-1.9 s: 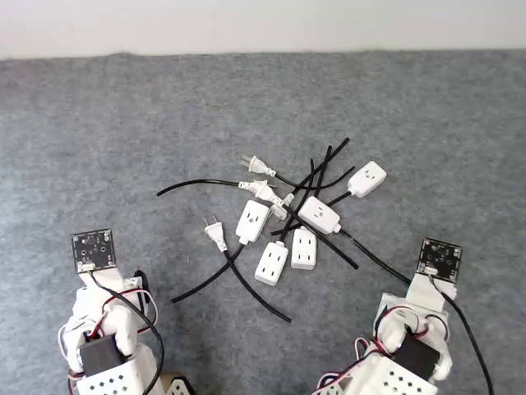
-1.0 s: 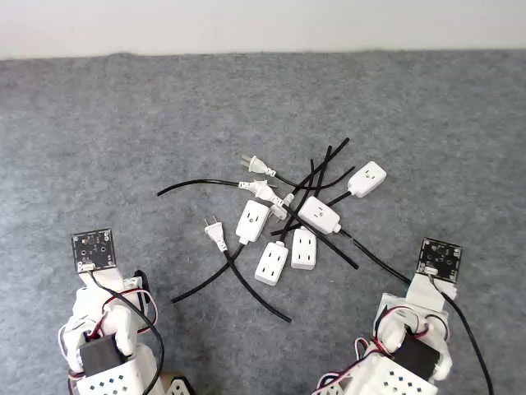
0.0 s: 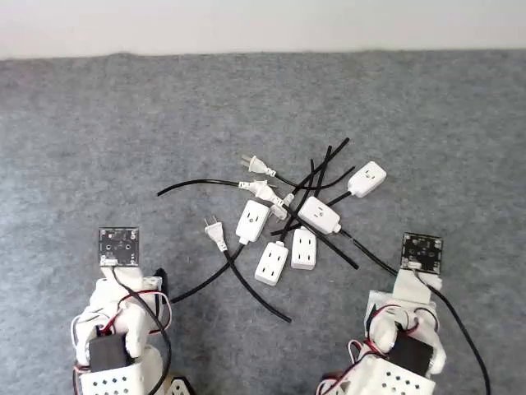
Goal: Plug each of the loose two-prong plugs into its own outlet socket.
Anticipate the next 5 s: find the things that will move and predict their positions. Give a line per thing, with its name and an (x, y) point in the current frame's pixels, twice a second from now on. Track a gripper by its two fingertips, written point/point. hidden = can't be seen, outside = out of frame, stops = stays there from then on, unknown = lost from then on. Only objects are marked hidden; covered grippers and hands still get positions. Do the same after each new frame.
white two-prong plug with black cord: (241, 273) (241, 273) (241, 273) (241, 273) (241, 273) (241, 273) (241, 273) (241, 273) (241, 282) (301, 285) (404, 296)
left gripper: (154, 269)/(160, 268) (138, 245)/(144, 244) (126, 235)/(131, 233) (125, 219)/(132, 215) (127, 204)/(133, 201) (127, 198)/(133, 198) stops
right gripper: (394, 280)/(400, 281) (401, 259)/(408, 257) (385, 247)/(392, 245) (350, 225)/(359, 224) (278, 236)/(291, 228) (236, 247)/(252, 234) (220, 252)/(238, 238) (215, 254)/(232, 241) (219, 258)/(230, 250) (283, 256)/(291, 251) (387, 262)/(396, 260)

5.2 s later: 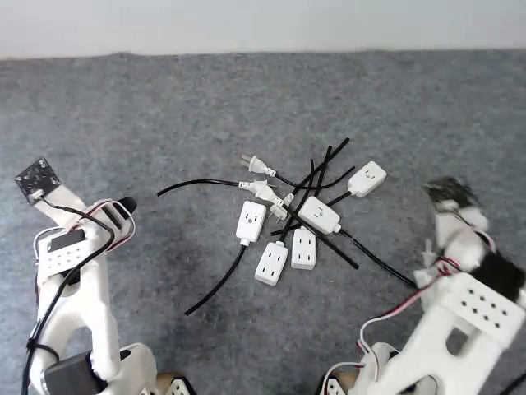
white two-prong plug with black cord: (447, 308) (468, 324) (472, 329) (473, 330) (474, 332) (478, 332) (490, 332) hidden hidden hidden hidden
right gripper: (428, 274)/(437, 272) (455, 295)/(464, 294) (461, 300)/(470, 300) (462, 302)/(471, 301) (464, 304)/(473, 302) (467, 304)/(477, 302) (484, 305)/(496, 303) (498, 298)/(519, 290) (494, 284)/(516, 273) (474, 268)/(497, 257) (463, 262)/(486, 250)

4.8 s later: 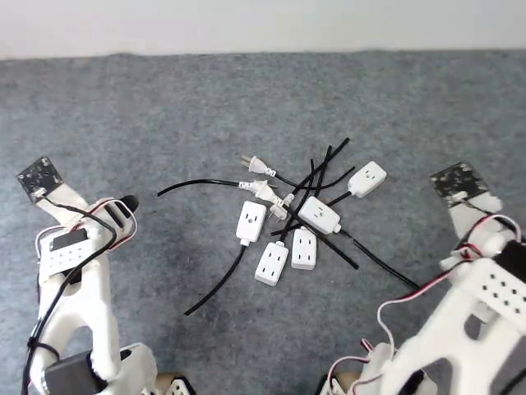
right gripper: (461, 259)/(485, 249) (467, 265)/(488, 253) (497, 270)/(515, 259) (503, 297)/(524, 287) (494, 327)/(516, 319) (486, 335)/(507, 327) (490, 332)/(511, 324) (493, 330)/(515, 323) (489, 331)/(511, 324) (485, 330)/(507, 323) (482, 330)/(503, 323)

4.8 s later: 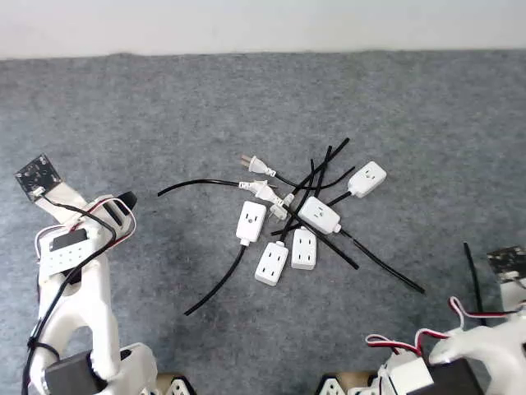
white two-prong plug with black cord: (482, 309) (482, 309) (481, 309) (480, 309) (481, 309) (464, 295) (413, 257) (345, 218) (277, 199) (209, 255) (216, 268)
left gripper: (130, 193)/(136, 197) (130, 193)/(136, 197) (130, 193)/(136, 197) (130, 193)/(136, 197) (130, 193)/(136, 197) (133, 194)/(139, 198) (138, 200)/(145, 204) (141, 210)/(148, 211) (148, 219)/(156, 219) (173, 225)/(180, 229) (205, 245)/(214, 251)
right gripper: (483, 330)/(505, 323) (481, 330)/(501, 323) (479, 331)/(497, 325) (480, 332)/(491, 327) (481, 332)/(489, 328) (464, 316)/(473, 312) (413, 279)/(422, 275) (347, 248)/(357, 244) (283, 235)/(293, 229) (229, 294)/(237, 283) (228, 293)/(236, 282)

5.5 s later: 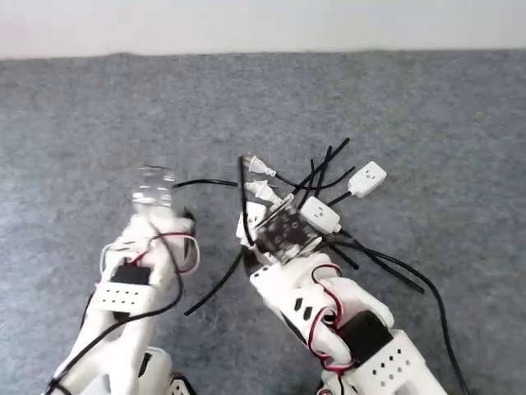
white two-prong plug with black cord: (250, 226) (279, 211) (306, 202) (322, 197) (324, 191) (324, 192) hidden hidden hidden hidden (232, 230)
left gripper: (170, 207)/(187, 208) (162, 191)/(179, 188) (162, 189)/(178, 188) (161, 188)/(176, 186) (174, 200)/(188, 197) (175, 199)/(188, 196) (182, 204)/(195, 202) (195, 213)/(207, 213) (207, 222)/(219, 224) (214, 235)/(224, 239) (219, 239)/(229, 246)
right gripper: (243, 249)/(256, 242) (265, 230)/(279, 225) (290, 216)/(303, 212) (302, 213)/(316, 210) (306, 214)/(319, 212) (308, 215)/(322, 214) (292, 234)/(303, 230) (261, 263)/(269, 256) (229, 292)/(234, 281) (234, 286)/(240, 275) (256, 261)/(264, 251)

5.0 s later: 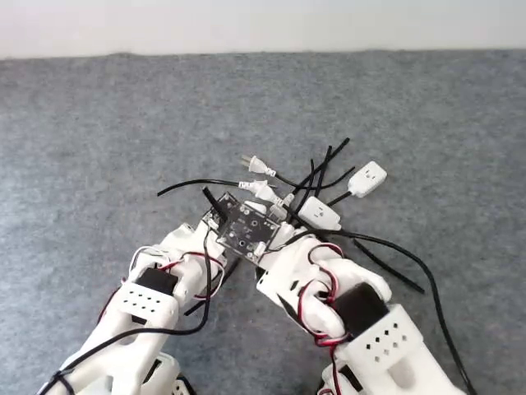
white two-prong plug with black cord: (232, 230) (259, 240) (282, 231) (305, 221) (323, 215) (321, 222) (317, 224) stops
left gripper: (219, 239)/(229, 246) (231, 256)/(239, 265) (217, 240)/(226, 247) (203, 225)/(213, 229) (192, 212)/(203, 214) stops
right gripper: (256, 261)/(264, 251) (256, 263)/(264, 253) (273, 247)/(283, 240) (291, 231)/(303, 227) (304, 220)/(318, 218) (302, 228)/(315, 224) (299, 227)/(312, 222) stops

